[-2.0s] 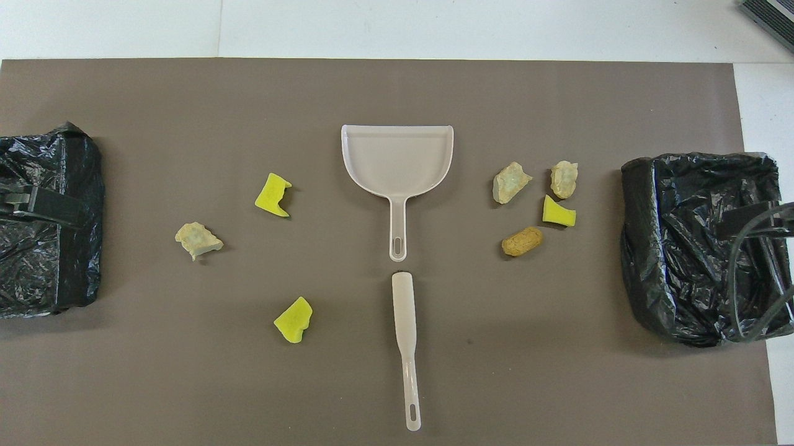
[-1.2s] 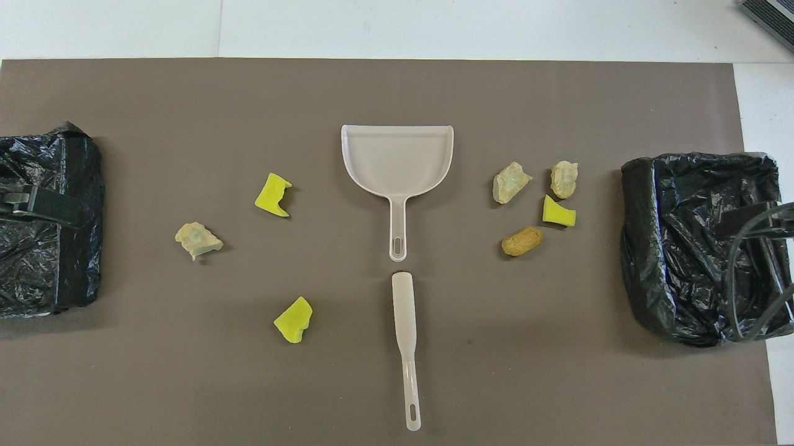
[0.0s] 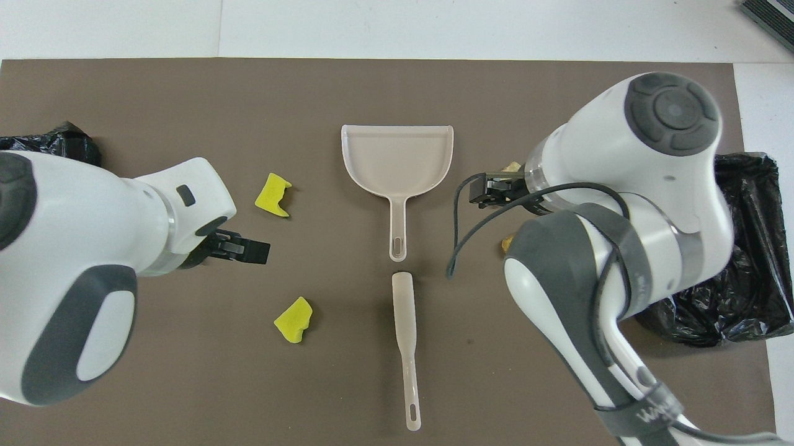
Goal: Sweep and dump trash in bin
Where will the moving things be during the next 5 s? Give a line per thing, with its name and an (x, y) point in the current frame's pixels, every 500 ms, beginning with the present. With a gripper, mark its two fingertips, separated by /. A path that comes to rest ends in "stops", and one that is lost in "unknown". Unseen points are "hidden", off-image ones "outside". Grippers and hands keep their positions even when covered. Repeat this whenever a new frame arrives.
beige dustpan: (397, 171) (397, 171) (397, 171) (397, 171) (400, 170) (410, 155) (420, 146) (482, 186) (480, 217) (429, 251) (414, 256)
beige hand brush: (407, 347) (407, 347) (407, 347) (407, 347) (407, 347) (407, 347) (407, 347) (392, 333) (345, 292) (301, 271) (256, 228)
robot's left gripper: (259, 249)/(202, 235) (327, 291)/(276, 277) (388, 350)/(340, 339) (417, 375)/(370, 364) (429, 379)/(382, 369) (427, 380)/(386, 372) (411, 372)/(397, 369) (398, 359)/(385, 357) (346, 315)/(332, 315) (310, 303)/(296, 301) (251, 236)/(238, 232)
robot's right gripper: (537, 205)/(482, 200) (479, 197)/(429, 189) (425, 218)/(378, 213) (421, 227)/(377, 225) (411, 231)/(395, 230) (430, 217)/(414, 219) (515, 215)/(501, 224) (569, 214)/(562, 228) (559, 218)/(559, 233) (499, 238)/(500, 254) (488, 245)/(488, 260)

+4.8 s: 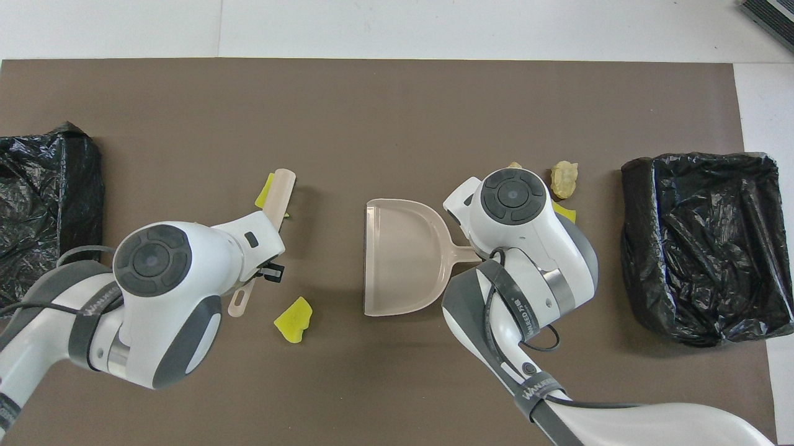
beige hand brush: (262, 240) (242, 200) (243, 217) (259, 245) (249, 251) (194, 243) (197, 268) (282, 283) (328, 289) (345, 298) (319, 322)
notched yellow sponge piece: (273, 195) (273, 195) (281, 210) (299, 233) (315, 250) (315, 250) (315, 250) (335, 248) (385, 245) (424, 243) (424, 243)
ridged pastry scrap: hidden (198, 240) hidden hidden hidden hidden (222, 243) (302, 249) (358, 256) (392, 263) (392, 263)
robot's left gripper: (261, 261)/(247, 257) (228, 216)/(216, 211) (226, 238)/(215, 232) (263, 282)/(253, 274) (227, 260)/(213, 259) (190, 276)/(177, 282) (216, 301)/(202, 306) (296, 304)/(283, 304) (366, 317)/(353, 317) (341, 332)/(329, 338) (320, 362)/(311, 373)

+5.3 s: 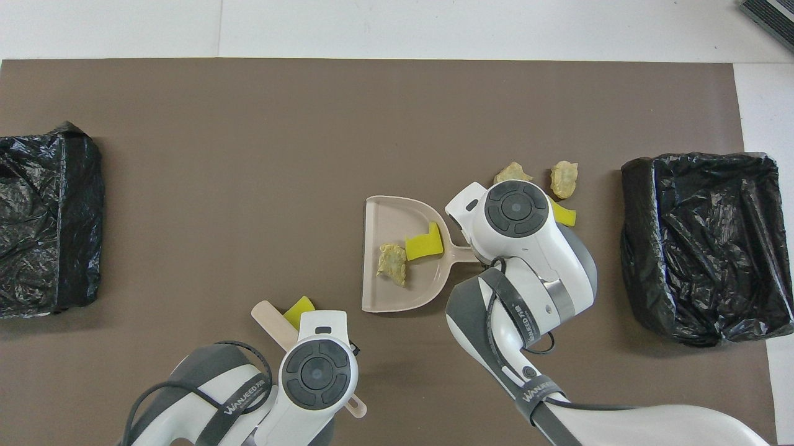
beige dustpan: (412, 254) (412, 254) (412, 254) (416, 251) (421, 248) (441, 231) (463, 218) (472, 209) (503, 180) (586, 173) (690, 189)
beige hand brush: (306, 357) (332, 319) (365, 289) (379, 286) (393, 282) (359, 265) (328, 260) (323, 289) (347, 343) (362, 372) (362, 372)
notched yellow sponge piece: (424, 243) (424, 243) (425, 243) (429, 239) (432, 234) (451, 219) (474, 206) (484, 197) (512, 174) (594, 167) (700, 180)
broad yellow sponge piece: (300, 316) (338, 274) (376, 251) (392, 251) (408, 253) (392, 236) (405, 222) (412, 214) (461, 183) (557, 171) (667, 183)
ridged pastry scrap: (392, 263) (392, 263) (396, 263) hidden hidden (437, 249) (455, 241) (464, 233) (494, 213) (577, 211) (682, 227)
robot's left gripper: (331, 370)/(321, 380) (353, 334)/(341, 340) (376, 312)/(363, 313) (400, 322)/(387, 321) (399, 301)/(384, 302) (367, 289)/(353, 291) (332, 292)/(318, 294) (339, 332)/(325, 334) (373, 394)/(360, 396) (375, 393)/(352, 397) (364, 340)/(317, 357)
robot's right gripper: (486, 246)/(486, 261) (486, 246)/(486, 261) (486, 246)/(486, 261) (487, 245)/(487, 260) (495, 241)/(494, 256) (515, 230)/(513, 245) (550, 214)/(548, 230) (549, 211)/(547, 227) (574, 193)/(572, 210) (635, 185)/(634, 203) outside

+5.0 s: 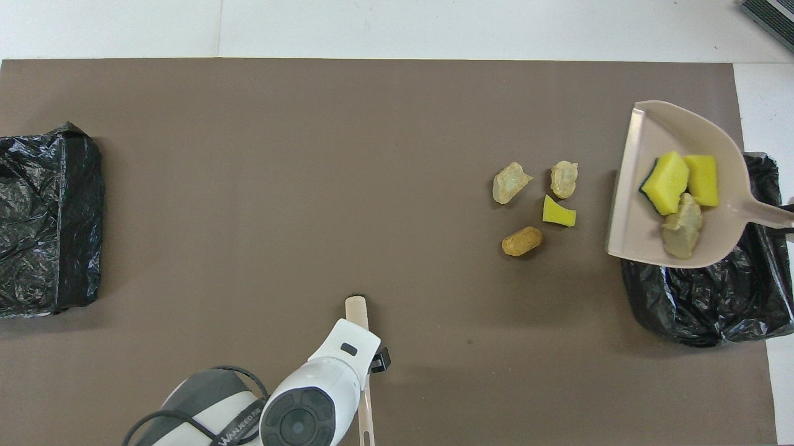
beige dustpan: (689, 188) (783, 245) (788, 262) (784, 263) (785, 267) (788, 280) (789, 285) (786, 282) (722, 235) (512, 196) (390, 162)
notched yellow sponge piece: (700, 180) hidden hidden (780, 239) (781, 243) (766, 255) (751, 267) (748, 279) hidden hidden (751, 275)
broad yellow sponge piece: (665, 182) (780, 240) (768, 254) (727, 250) (728, 248) (728, 248) (729, 248) (729, 248) hidden hidden (731, 248)
ridged pastry scrap: (682, 227) hidden hidden (730, 284) (712, 282) (712, 282) (712, 282) (712, 282) hidden hidden (712, 282)
robot's left gripper: (365, 341)/(317, 359) (314, 275)/(265, 294) (250, 227)/(197, 232) (189, 217)/(131, 216) (173, 214)/(110, 213) (149, 213)/(83, 212) (124, 213)/(51, 211) (112, 210)/(39, 207) stops
robot's right gripper: outside outside outside outside outside outside outside outside (780, 232)/(775, 252) (540, 212)/(536, 229) (456, 215)/(444, 227)

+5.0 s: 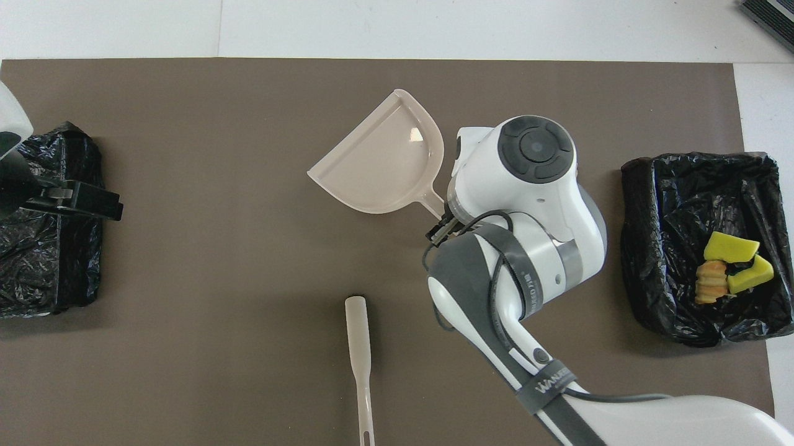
beige dustpan: (391, 162) (360, 164) (348, 181) (345, 185) (345, 185) (345, 185) (345, 185) (345, 185) (340, 169) (333, 157) (303, 158)
beige hand brush: (362, 372) (362, 372) (362, 372) (362, 372) (362, 372) (362, 372) (363, 372) (364, 373) (416, 365) (458, 355) (579, 256)
robot's left gripper: (115, 210)/(44, 203) (116, 211)/(45, 203) (121, 210)/(52, 202) (141, 200)/(75, 192) (213, 182)/(155, 172) (312, 193)/(261, 186) (356, 225)/(310, 221) (365, 247)/(329, 246) (348, 242)/(332, 242) (303, 217)/(289, 210) (251, 214)/(240, 203)
robot's right gripper: (457, 215)/(446, 227) (382, 239)/(367, 243) (356, 252)/(340, 252) (369, 251)/(331, 250) (399, 315)/(347, 319) (396, 388)/(347, 397) (394, 393)/(358, 401) (377, 400)/(364, 403) (418, 404)/(404, 406) (518, 350)/(503, 351) (591, 276)/(578, 278)

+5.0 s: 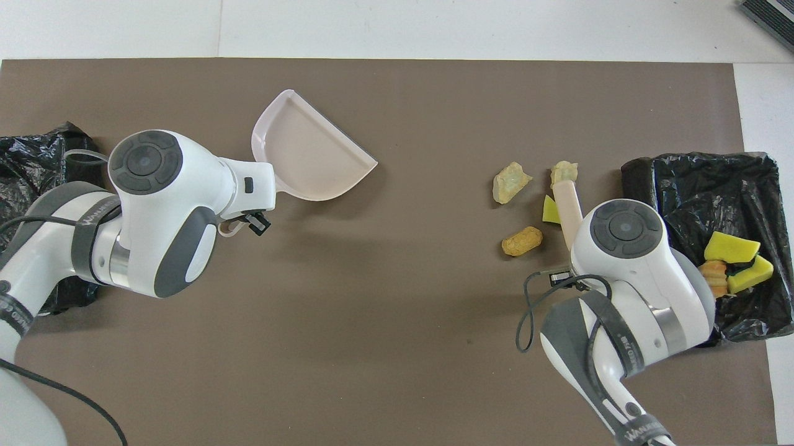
beige dustpan: (303, 157) (297, 189) (302, 200) (332, 250) (354, 258) stops
beige hand brush: (579, 256) (574, 250) (541, 261) (542, 226) (586, 204) (554, 213) (526, 220) (555, 208) (590, 202) (571, 216) (533, 232)
pale angular food scrap: (511, 182) (511, 182) (511, 182) (504, 182) (503, 182) (496, 183) (488, 185) (474, 187) stops
pale oval food scrap: (564, 178) (561, 177) (549, 178) (558, 175) (562, 179) (557, 176) (554, 173) (567, 172) hidden (551, 180) (533, 186)
small yellow sponge wedge: (558, 213) (556, 211) (540, 214) (524, 184) (560, 167) (548, 172) (536, 178) (512, 196) (504, 203) stops
golden brown nugget: (522, 240) (522, 240) (505, 246) (462, 257) (453, 259) stops
robot's left gripper: (253, 214)/(241, 203) (230, 233)/(224, 218) (243, 258)/(240, 243) (263, 279)/(261, 263) (280, 282)/(277, 267) stops
robot's right gripper: (591, 277)/(577, 278) (555, 283)/(542, 284) (486, 288)/(473, 288) (550, 246)/(536, 247) (603, 226)/(589, 229) (573, 234)/(561, 236) (496, 253)/(483, 252) (554, 237)/(540, 238) (624, 221)/(611, 225) (590, 232)/(577, 236) (497, 271)/(485, 274)

